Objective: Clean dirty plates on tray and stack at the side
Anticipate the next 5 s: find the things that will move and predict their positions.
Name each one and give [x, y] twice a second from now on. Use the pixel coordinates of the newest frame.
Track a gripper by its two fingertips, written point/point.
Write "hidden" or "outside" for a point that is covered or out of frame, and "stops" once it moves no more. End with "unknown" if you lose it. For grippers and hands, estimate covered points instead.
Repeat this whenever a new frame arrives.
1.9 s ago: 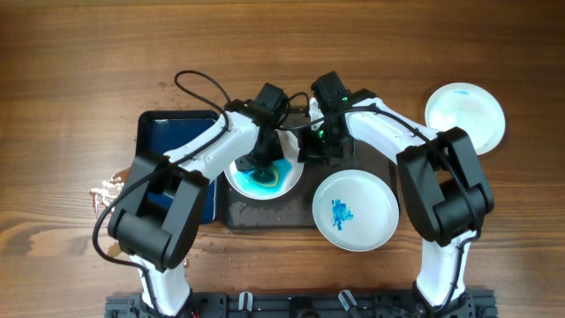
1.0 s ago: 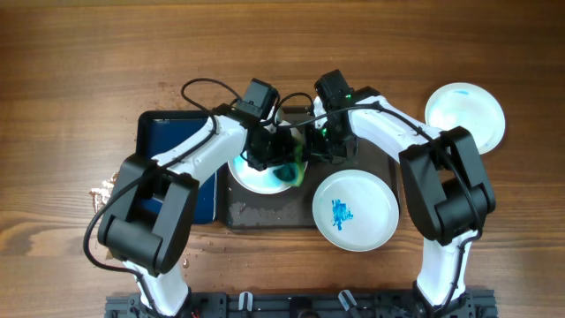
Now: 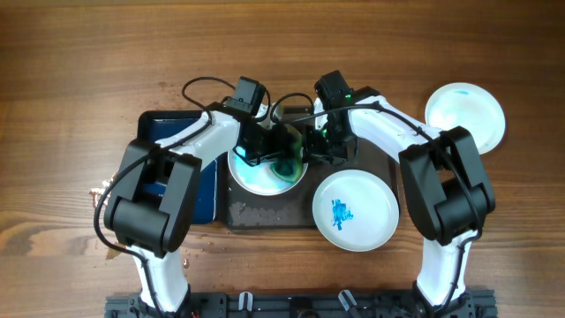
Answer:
white plate: [267, 159] [268, 158] [269, 158] [268, 161] [267, 164] [270, 163] [268, 163] [268, 162] [268, 160] [267, 159] [257, 164]
green and yellow sponge: [288, 158] [277, 150] [270, 150] [255, 159] [251, 169] [268, 166] [251, 170] [228, 169] [206, 167] [185, 166] [185, 166]
robot's left gripper: [292, 156]/[292, 156] [237, 156]/[237, 156] [263, 154]/[263, 154] [241, 160]/[241, 160] [259, 164]/[259, 163] [263, 160]/[263, 160] [244, 165]/[244, 165] [203, 149]/[203, 149] [169, 170]/[193, 160] [139, 156]/[183, 130] [108, 145]/[146, 112]
robot's right gripper: [305, 161]/[306, 161] [302, 162]/[302, 162] [306, 164]/[306, 164] [304, 163]/[304, 163] [308, 166]/[309, 166] [309, 166]/[309, 166] [307, 166]/[307, 166] [307, 166]/[307, 166] [306, 162]/[306, 162] [305, 152]/[305, 152] [298, 148]/[299, 148]

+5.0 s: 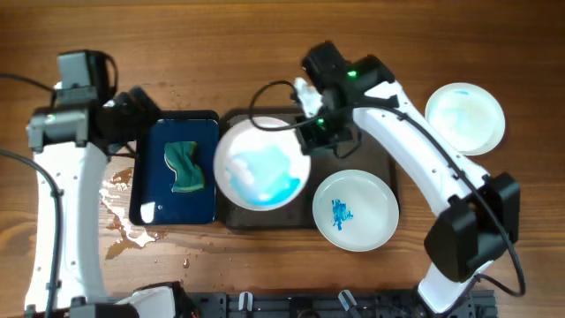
white plate: [262, 163] [201, 164] [181, 141] [172, 129] [196, 124] [302, 107] [453, 108] [468, 115] stops
robot's left gripper: [114, 142]/[153, 111] [70, 169]/[97, 127] [58, 179]/[81, 134] [57, 179]/[80, 134] [58, 180]/[81, 134] [123, 154]/[156, 121] [131, 151]/[165, 119] stops
robot's right gripper: [305, 152]/[305, 152] [221, 144]/[221, 144] [209, 111]/[209, 110] [171, 105]/[171, 105] [199, 116]/[200, 116] [407, 64]/[408, 65] [486, 131]/[486, 131] [489, 122]/[504, 140] [395, 132]/[421, 140] [336, 166]/[366, 169] [371, 227]/[406, 243]

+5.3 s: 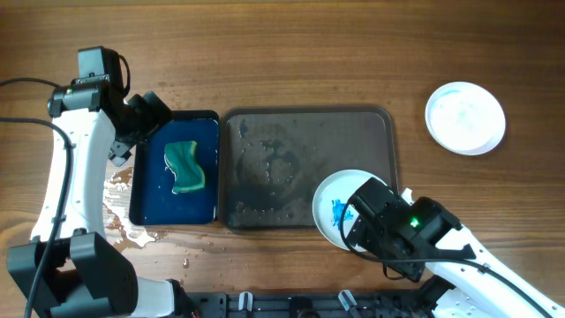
white plate: [356, 210] [356, 210] [362, 180] [354, 177] [338, 170] [323, 170] [321, 172] [320, 172] [320, 174] [315, 175] [315, 174]
green and yellow sponge: [185, 166] [185, 166] [182, 166] [181, 166] [180, 166] [182, 168] [171, 159] [144, 134] [144, 132] [300, 157] [302, 166]
robot's left gripper: [132, 150]/[166, 119] [132, 152]/[166, 121] [132, 154]/[166, 123] [132, 155]/[166, 124] [133, 157]/[166, 128] [168, 181]/[193, 167] [184, 171]/[184, 171] [158, 158]/[158, 158] [157, 151]/[157, 151] [296, 161]/[296, 161] [288, 185]/[288, 185]
robot's right gripper: [359, 240]/[401, 263] [380, 220]/[395, 233] [376, 214]/[388, 223] [364, 192]/[388, 207] [371, 190]/[372, 191] [361, 184]/[362, 184] [359, 185]/[359, 185] [359, 185]/[359, 185] [359, 187]/[359, 187] [354, 186]/[354, 186] [350, 190]/[351, 190]

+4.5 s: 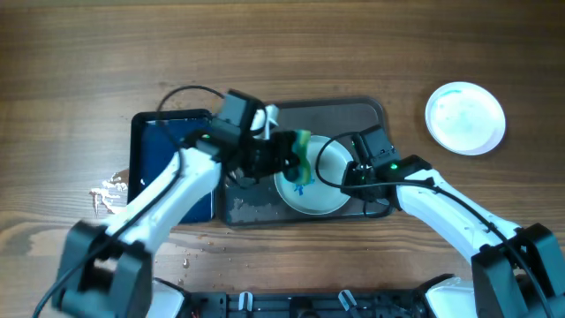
white plate: [315, 175] [315, 174] [314, 174] [310, 178] [310, 179] [312, 180] [313, 180] [311, 180] [302, 176] [293, 162] [280, 172]
green and yellow sponge: [300, 157] [302, 166] [301, 172] [291, 168] [256, 167] [213, 166] [178, 168] [170, 176] [168, 173] stops
robot's left gripper: [296, 161]/[296, 161] [288, 185]/[288, 185] [322, 186]/[322, 186] [281, 170]/[281, 170] [326, 176]/[326, 176] [279, 173]/[279, 173] [161, 168]/[161, 168] [143, 175]/[179, 145] [140, 168]/[157, 154] [123, 174]/[162, 141] [83, 189]/[125, 151]
robot's right gripper: [354, 186]/[354, 186] [350, 190]/[351, 190] [352, 191]/[352, 191] [350, 192]/[350, 192] [354, 194]/[354, 194] [354, 194]/[354, 194] [354, 194]/[354, 194] [353, 192]/[353, 192] [339, 178]/[352, 182] [328, 175]/[329, 175] [326, 179]/[326, 179]

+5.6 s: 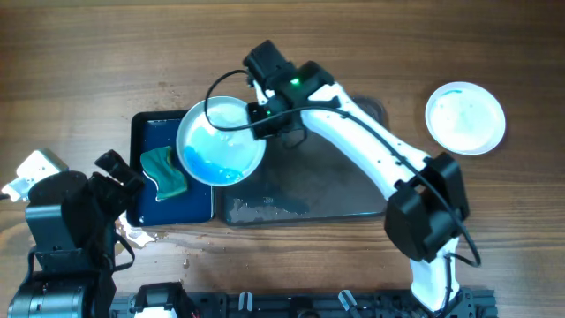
white plate: [221, 141] [175, 127] [166, 118] [168, 110] [169, 109] [194, 125] [255, 94] [414, 100] [460, 110] [471, 119] [471, 119]
robot's left gripper: [72, 196]/[114, 155] [67, 198]/[109, 156] [64, 199]/[107, 156] [62, 202]/[105, 159] [62, 202]/[105, 159] [57, 206]/[100, 162] [76, 199]/[118, 158] [139, 172]/[176, 141] [147, 165]/[182, 135] [146, 163]/[182, 133] [87, 219]/[142, 197]
robot's right gripper: [262, 129]/[262, 129] [213, 110]/[213, 110] [179, 88]/[179, 87] [168, 87]/[168, 86] [168, 87]/[168, 86] [169, 139]/[169, 139] [259, 101]/[259, 101] [462, 122]/[463, 122] [496, 142]/[507, 155] [458, 83]/[496, 103] [432, 87]/[496, 90]

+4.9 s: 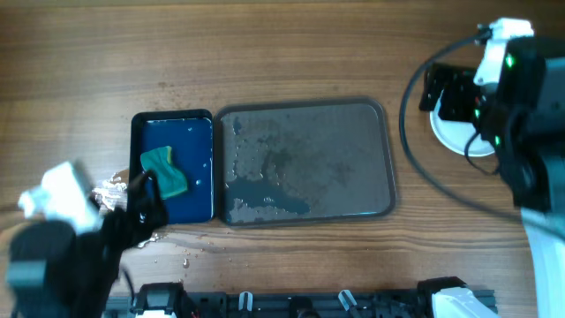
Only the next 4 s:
robot's left gripper: [100, 193]/[152, 170] [88, 251]/[144, 228] stops
robot's right gripper: [428, 73]/[488, 78] [474, 134]/[546, 145] [464, 126]/[527, 145] [434, 141]/[490, 158] [445, 145]/[507, 148] [387, 167]/[432, 155] [396, 165]/[440, 160] stops

